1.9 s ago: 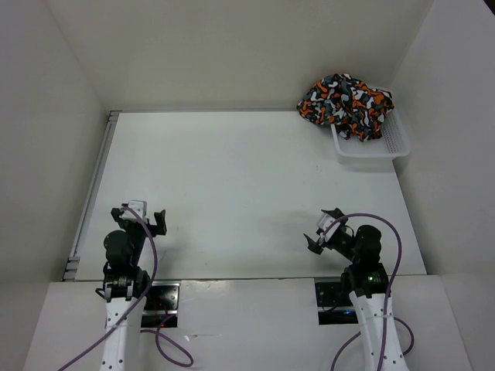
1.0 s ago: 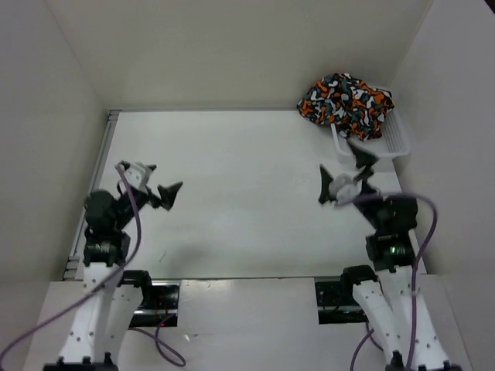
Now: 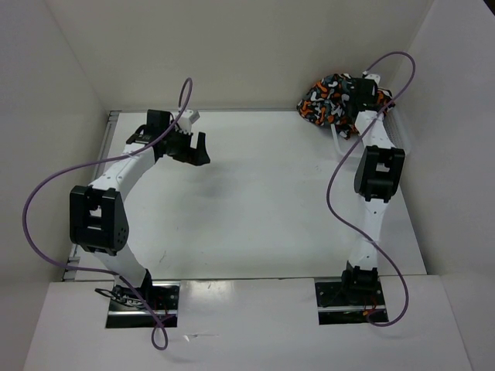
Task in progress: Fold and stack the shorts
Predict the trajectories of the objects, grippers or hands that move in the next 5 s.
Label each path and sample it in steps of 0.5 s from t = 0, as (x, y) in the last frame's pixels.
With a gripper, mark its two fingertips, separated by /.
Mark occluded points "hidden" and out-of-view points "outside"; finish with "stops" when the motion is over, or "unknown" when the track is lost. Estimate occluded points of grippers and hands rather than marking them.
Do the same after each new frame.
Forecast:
orange camouflage shorts: (346, 104) (342, 103) (300, 74) (234, 178) (230, 184) (229, 184) (228, 184) (227, 185) (250, 180) stops
robot's left gripper: (191, 155)/(210, 161) (190, 154)/(209, 160) (170, 128)/(194, 138) (156, 135)/(181, 142) (200, 207)/(218, 222) (210, 212)/(227, 226) (223, 220)/(223, 220) (173, 174)/(173, 174) (224, 210)/(239, 228) (243, 211)/(257, 231) (248, 216)/(248, 216)
robot's right gripper: (354, 113)/(365, 115) (363, 95)/(363, 95) (321, 29)/(321, 29) (282, 140)/(297, 138) (285, 171)/(299, 161) (257, 201)/(268, 187) (266, 192)/(266, 192) (269, 169)/(269, 169) (297, 158)/(297, 158) (295, 164)/(295, 164) (295, 169)/(295, 169)

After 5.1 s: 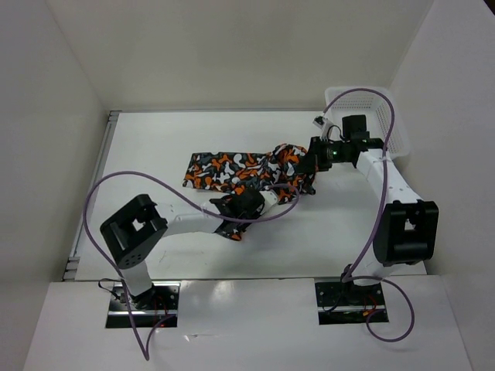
orange camouflage shorts: (251, 181) (242, 174) (243, 175) (244, 176) (248, 178) (246, 181) (247, 167) (228, 117) (240, 176) (239, 189) (238, 196)
robot's left gripper: (246, 217)/(246, 217) (182, 134)/(204, 140) (173, 176)/(195, 181) (177, 200)/(192, 199) (187, 199)/(187, 199) (182, 202)/(182, 202) (179, 187)/(179, 187) (136, 82)/(136, 82) (159, 212)/(159, 212) (152, 232)/(158, 233) (164, 174)/(180, 177)
robot's right gripper: (296, 169)/(296, 169) (299, 176)/(299, 176) (299, 176)/(299, 176) (298, 176)/(298, 176) (300, 182)/(315, 177) (305, 199)/(321, 196) (303, 170)/(303, 170) (298, 96)/(298, 96) (303, 217)/(303, 217) (318, 239)/(325, 222) (291, 174)/(307, 159)

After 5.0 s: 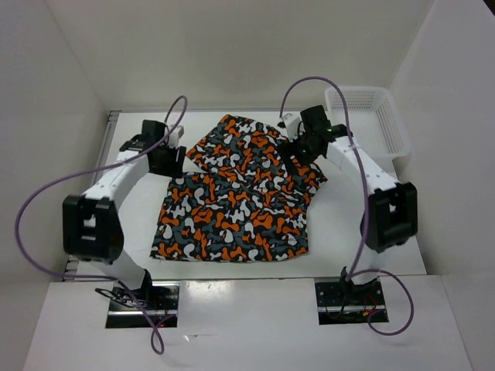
orange camouflage shorts: (238, 196) (237, 197) (232, 201) (230, 202) (230, 202) (233, 203) (235, 198) (229, 208) (223, 214) (220, 224) (220, 224)
robot's left gripper: (166, 173)/(182, 176) (175, 189)/(190, 194) (163, 200)/(179, 205) (209, 114)/(226, 120) (211, 119)/(229, 124) (232, 131)/(232, 131) (217, 108)/(217, 108) (185, 127)/(185, 127) (180, 188)/(180, 188) (174, 228)/(187, 236) (190, 228)/(207, 245)
robot's right gripper: (288, 171)/(305, 158) (295, 157)/(313, 152) (299, 169)/(319, 163) (297, 173)/(315, 166) (297, 177)/(315, 170) (304, 175)/(308, 174) (305, 151)/(305, 151) (290, 154)/(290, 154) (286, 172)/(286, 172) (290, 224)/(290, 224) (290, 220)/(290, 220)

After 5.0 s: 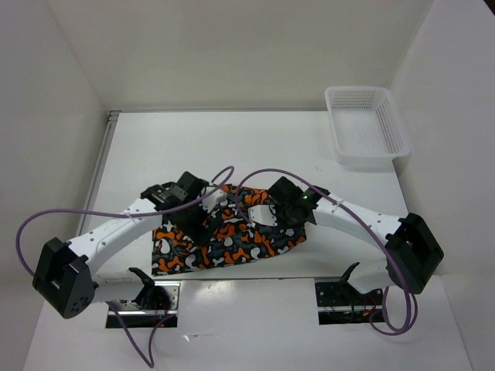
orange camouflage shorts: (220, 224) (220, 224) (220, 225) (221, 204) (218, 221) (214, 227) stops
robot's left gripper: (190, 227)/(208, 243) (187, 232)/(197, 241) (190, 221)/(190, 221) (166, 135)/(166, 135) (163, 215)/(163, 215) (151, 240)/(173, 254) (154, 201)/(174, 205) (150, 218)/(167, 218) (146, 214)/(160, 213) (150, 212)/(156, 212) (139, 212)/(150, 211)
robot's right gripper: (291, 220)/(291, 220) (291, 221)/(291, 221) (291, 211)/(291, 211) (286, 146)/(286, 146) (281, 199)/(281, 199) (293, 233)/(287, 213) (264, 204)/(267, 186) (278, 206)/(278, 206) stops

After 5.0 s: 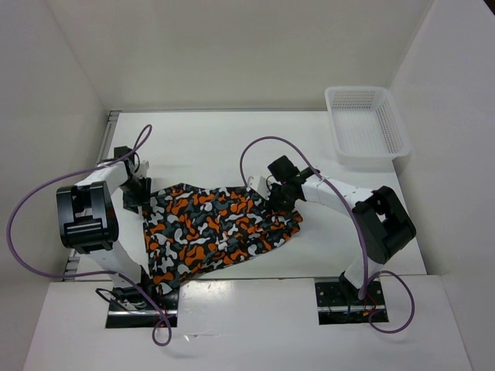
orange camouflage shorts: (211, 230) (211, 230) (211, 230) (211, 230) (212, 230) (212, 229) (211, 229) (211, 228) (212, 226) (216, 213) (222, 193)
robot's left gripper: (139, 212)/(150, 211) (145, 215)/(152, 214) (142, 208)/(148, 208) (145, 212)/(150, 212) (144, 211)/(152, 211) (150, 213)/(151, 213) (146, 206)/(146, 206) (144, 196)/(144, 196) (147, 197)/(147, 197) (148, 196)/(148, 196) (156, 171)/(156, 171)
robot's right gripper: (280, 209)/(280, 209) (279, 209)/(279, 209) (279, 209)/(279, 209) (279, 209)/(279, 209) (281, 211)/(281, 211) (281, 212)/(281, 212) (282, 213)/(282, 213) (283, 214)/(283, 214) (264, 179)/(264, 179) (268, 193)/(268, 193) (281, 164)/(281, 164)

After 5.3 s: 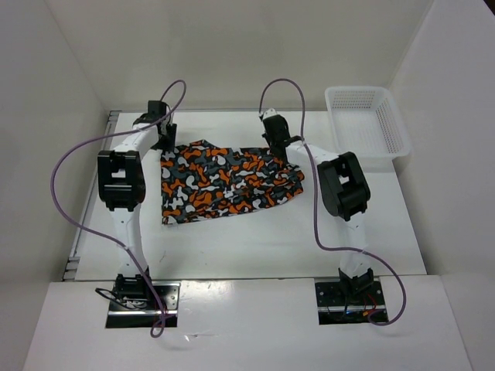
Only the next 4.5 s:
robot's left gripper: (158, 148)/(171, 150) (168, 191)/(185, 197) (174, 199)/(190, 205) (174, 199)/(189, 205) (210, 186)/(224, 195) (225, 210)/(237, 222) (221, 203)/(234, 215) (172, 194)/(190, 199) (170, 201)/(187, 206) (229, 147)/(245, 156)
robot's right gripper: (281, 146)/(283, 145) (280, 163)/(285, 159) (287, 188)/(287, 188) (298, 198)/(298, 198) (277, 164)/(277, 164) (285, 185)/(285, 185) (302, 171)/(318, 168) (298, 190)/(306, 189) (301, 190)/(301, 190) (301, 176)/(301, 176)

